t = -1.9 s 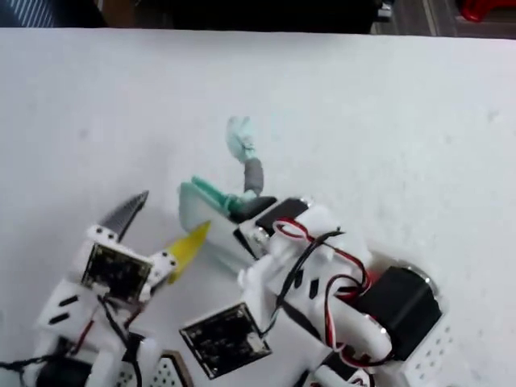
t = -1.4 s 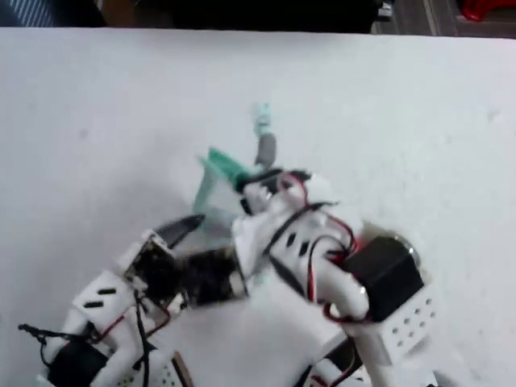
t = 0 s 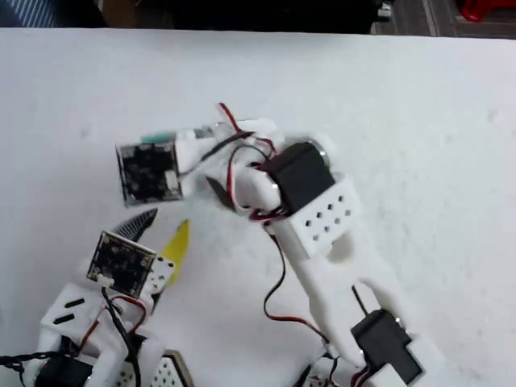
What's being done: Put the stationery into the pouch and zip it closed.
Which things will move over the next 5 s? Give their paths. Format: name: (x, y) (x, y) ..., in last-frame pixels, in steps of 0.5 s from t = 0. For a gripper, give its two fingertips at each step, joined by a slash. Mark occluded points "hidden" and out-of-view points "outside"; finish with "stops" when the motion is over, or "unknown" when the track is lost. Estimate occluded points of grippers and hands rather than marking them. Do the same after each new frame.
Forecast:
clear pouch with teal trim: (212, 176) (222, 191) (225, 191) (239, 180) (239, 180) (240, 179) (242, 176) (244, 169) (235, 159) (231, 156) (231, 156)
left gripper: (157, 209)/(188, 219) (113, 202)/(153, 216) (73, 159)/(108, 156) (154, 196)/(187, 211) (160, 209)/(192, 222) (180, 199)/(219, 223) (193, 192)/(228, 216) (216, 202)/(225, 206) (198, 188)/(205, 191) (193, 182)/(201, 187) (194, 182)/(202, 187)
right gripper: (212, 151)/(213, 141) (228, 171)/(227, 161) (235, 175)/(233, 165) (242, 160)/(240, 150) (243, 160)/(241, 150) (244, 160)/(242, 150) (244, 156)/(242, 147) (245, 151)/(244, 141) (228, 155)/(246, 119) (218, 150)/(251, 110) (200, 152)/(247, 120)

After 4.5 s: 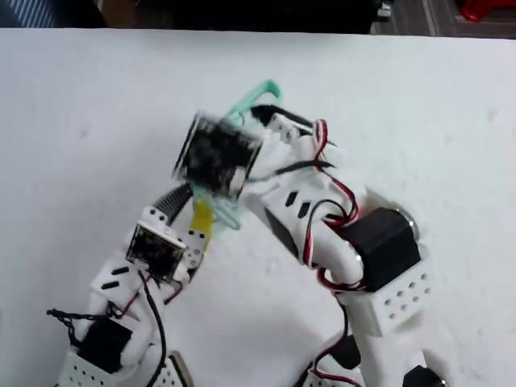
clear pouch with teal trim: (231, 156) (231, 156) (230, 156) (227, 156) (219, 158) (220, 159) (223, 161) (227, 162) (229, 163) (239, 163) (242, 168)
left gripper: (193, 182)/(201, 187) (194, 182)/(202, 187) (193, 181)/(202, 184) (196, 186)/(226, 202) (196, 187)/(239, 212) (185, 188)/(232, 214) (171, 190)/(222, 215) (159, 188)/(212, 205) (183, 189)/(233, 210) (186, 181)/(238, 200) (202, 180)/(246, 198)
right gripper: (218, 150)/(251, 110) (200, 152)/(247, 120) (198, 148)/(239, 131) (204, 134)/(219, 127) (197, 125)/(207, 119) (201, 126)/(211, 120) (208, 130)/(217, 125) (216, 140)/(225, 134) (225, 139)/(235, 132) (250, 135)/(259, 128) (244, 148)/(253, 141)

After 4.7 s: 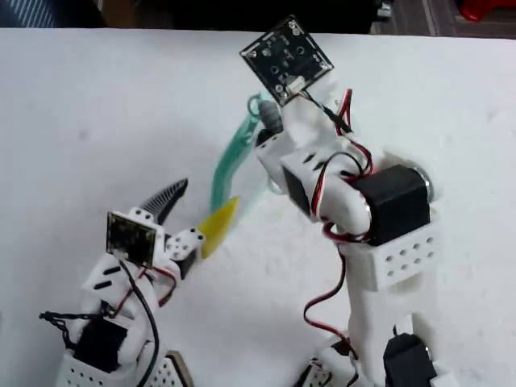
clear pouch with teal trim: (243, 164) (241, 170) (231, 164) (220, 170) stops
left gripper: (188, 178)/(239, 196) (211, 181)/(251, 199) (206, 183)/(227, 194) (195, 191)/(210, 190) (193, 198)/(209, 196) (195, 198)/(211, 197) (195, 198)/(211, 198) (194, 198)/(210, 198) (192, 197)/(208, 196) stops
right gripper: (260, 134)/(269, 127) (234, 158)/(242, 151) (202, 186)/(210, 178) (210, 145)/(219, 137) (230, 107)/(239, 100) (265, 85)/(273, 79) (295, 73)/(303, 68) (325, 58)/(334, 53) (311, 65)/(327, 59) (273, 87)/(298, 79) (230, 119)/(271, 102)

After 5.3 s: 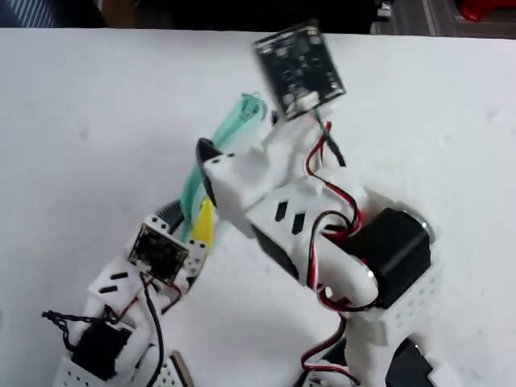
clear pouch with teal trim: (220, 169) (219, 169) (216, 168) (232, 155) (215, 129) (268, 141) (256, 158) (251, 168) stops
orange pen: hidden hidden hidden hidden hidden (250, 138) (236, 149) (228, 157) stops
white and green marker: hidden hidden hidden hidden hidden (261, 150) (247, 164) (238, 172) stops
left gripper: (193, 195)/(208, 193) (193, 195)/(208, 193) (192, 193)/(207, 192) (199, 206)/(237, 227) (157, 201)/(202, 219) (123, 171)/(170, 169) (131, 169)/(176, 169) (135, 168)/(178, 168) (123, 169)/(159, 170) (104, 170)/(127, 174) (88, 184)/(96, 186)
right gripper: (201, 139)/(273, 112) (190, 145)/(260, 129) (198, 135)/(234, 126) (230, 97)/(239, 95) (225, 85)/(235, 82) (305, 97)/(313, 94) (302, 121)/(311, 119) (300, 136)/(311, 135) (308, 133)/(322, 131) (324, 122)/(339, 117) (349, 172)/(359, 168)

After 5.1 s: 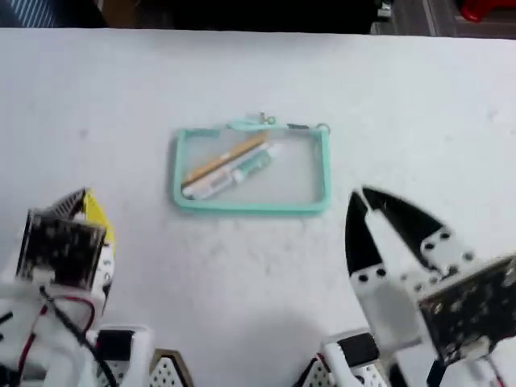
left gripper: (85, 188)/(89, 189) (89, 216)/(94, 218) (106, 224)/(111, 226) (125, 227)/(131, 229) (144, 230)/(152, 232) (149, 242)/(157, 244) (150, 257)/(159, 259) (151, 263)/(160, 265) stops
right gripper: (355, 190)/(363, 187) (387, 264)/(396, 261) (375, 264)/(383, 262) (351, 247)/(360, 244) (327, 229)/(336, 227) (318, 241)/(327, 239) (313, 261)/(322, 259) (310, 268)/(320, 267) stops

